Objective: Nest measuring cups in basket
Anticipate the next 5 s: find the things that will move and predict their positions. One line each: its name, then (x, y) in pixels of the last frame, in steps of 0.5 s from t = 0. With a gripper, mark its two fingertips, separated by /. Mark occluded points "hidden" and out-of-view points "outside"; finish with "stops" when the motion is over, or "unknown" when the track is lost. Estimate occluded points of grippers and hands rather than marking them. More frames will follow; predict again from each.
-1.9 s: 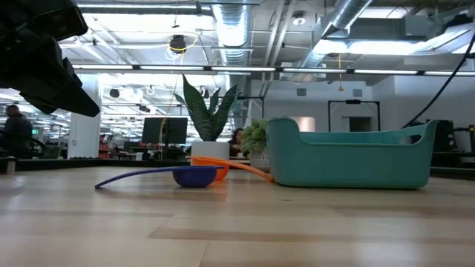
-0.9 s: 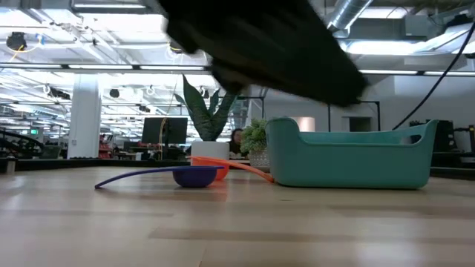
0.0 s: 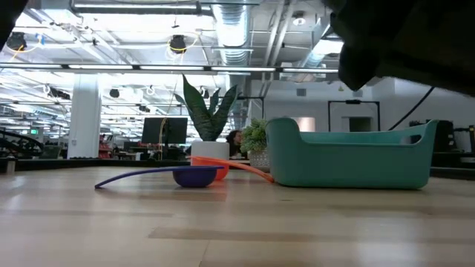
stack of colorful measuring cups: hidden hidden hidden (461, 167) (455, 160) stops
robot's left gripper: outside outside outside outside outside outside outside (167, 76)/(167, 76) (190, 132)/(190, 132) (215, 145)/(213, 148) (204, 163)/(195, 168)

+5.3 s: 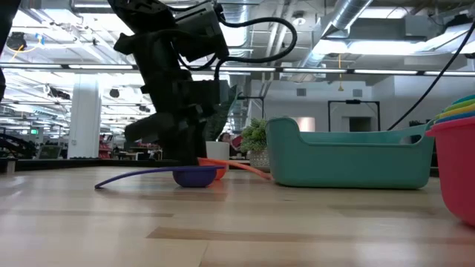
orange measuring cup: (221, 168) (212, 106) (313, 20) (399, 10) (460, 21) (458, 36) (457, 38) (456, 41) (463, 66) (466, 100) hidden
stack of colorful measuring cups: (455, 159) (455, 159) (455, 159) (455, 159) (455, 159) (455, 159) (455, 159) (455, 159) (457, 159) (464, 157) (470, 154)
robot's left gripper: (204, 169)/(196, 175) (179, 124)/(179, 124) outside outside outside outside outside outside outside outside/(465, 87) (210, 82)/(193, 78)

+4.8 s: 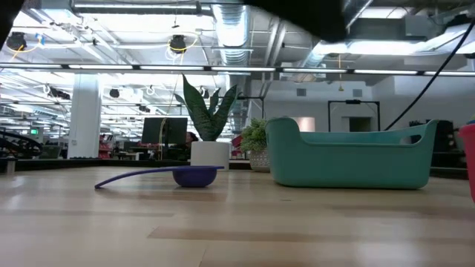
purple measuring cup: (180, 175) (180, 175) (179, 176) (188, 180) (232, 187) (313, 199) (369, 209) (379, 207) (395, 201) stops
robot's left gripper: (359, 35)/(343, 41) (162, 87)/(151, 83) (176, 152)/(173, 154) (174, 167)/(174, 167) (188, 148)/(188, 148) (270, 148)/(270, 148) (244, 195)/(244, 195) (390, 211)/(390, 211) (227, 125)/(227, 125) (138, 136)/(138, 136) (175, 116)/(175, 116)

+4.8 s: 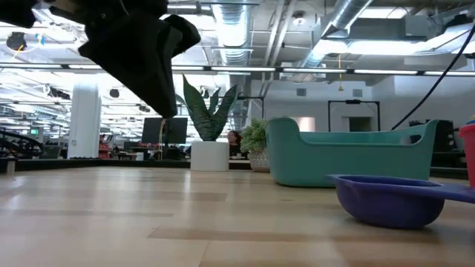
robot's left gripper: (173, 117)/(173, 117) (179, 115)/(179, 115) (182, 114)/(182, 114) (182, 114)/(182, 114) (158, 124)/(158, 124) (83, 176)/(83, 176) (105, 142)/(105, 142) (97, 141)/(97, 141) (99, 140)/(99, 140) stops
robot's right gripper: outside outside outside outside outside outside (349, 76)/(348, 77) (415, 46)/(412, 47) (454, 68)/(414, 84) (420, 115)/(362, 125) (425, 177)/(369, 168)

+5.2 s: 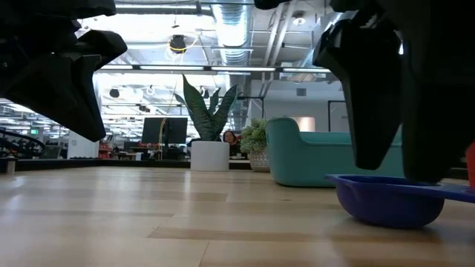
purple measuring cup: (399, 200) (399, 200) (377, 193) (340, 181) hidden hidden hidden (468, 24) hidden hidden hidden
robot's left gripper: (101, 139)/(101, 139) (103, 138)/(103, 138) (105, 137)/(105, 137) (105, 137)/(105, 137) (104, 137)/(104, 137) (113, 136)/(113, 136) (128, 127)/(128, 127) stops
robot's right gripper: (421, 176)/(367, 167) (419, 226)/(369, 203) (376, 213)/(368, 209) (309, 180)/(309, 180) outside outside outside outside outside outside outside

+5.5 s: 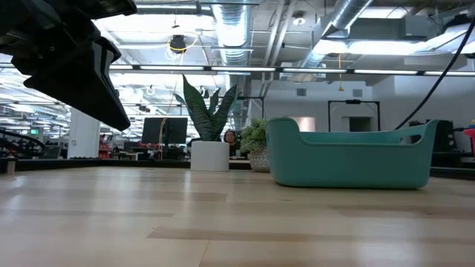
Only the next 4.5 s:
robot's left gripper: (127, 128)/(127, 128) (151, 113)/(151, 113) (362, 99)/(362, 99) outside outside outside (402, 177)/(402, 177) outside (444, 224)/(444, 224) (230, 140)/(230, 140)

